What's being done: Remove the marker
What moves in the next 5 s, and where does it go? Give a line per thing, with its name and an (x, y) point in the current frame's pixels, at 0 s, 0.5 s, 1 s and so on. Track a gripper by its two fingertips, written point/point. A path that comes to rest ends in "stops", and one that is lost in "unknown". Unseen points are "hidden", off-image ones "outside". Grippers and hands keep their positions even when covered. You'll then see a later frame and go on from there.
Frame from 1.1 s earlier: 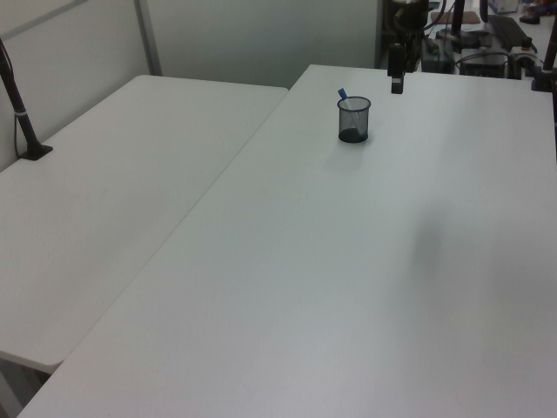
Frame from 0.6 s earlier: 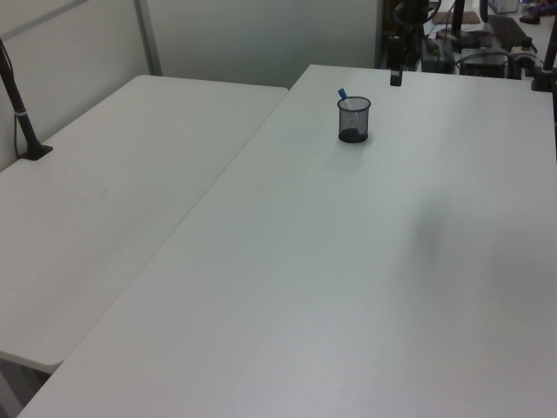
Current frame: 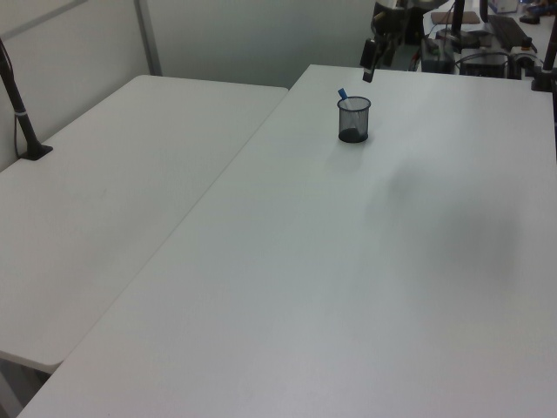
blue and white marker: (352, 114) (352, 114) (352, 114) (352, 114) (352, 114) (350, 114) (347, 77) (353, 84) (344, 128) (341, 156) (336, 175)
gripper: (387, 64)/(368, 80) (371, 64)/(349, 76) (364, 68)/(341, 78) (359, 77)/(338, 87) (346, 90)/(332, 96) (339, 95)/(335, 97) (335, 59)/(331, 61) (338, 61)/(335, 64) (323, 114)/(320, 117) (321, 147)/(319, 151) (320, 131)/(307, 149)

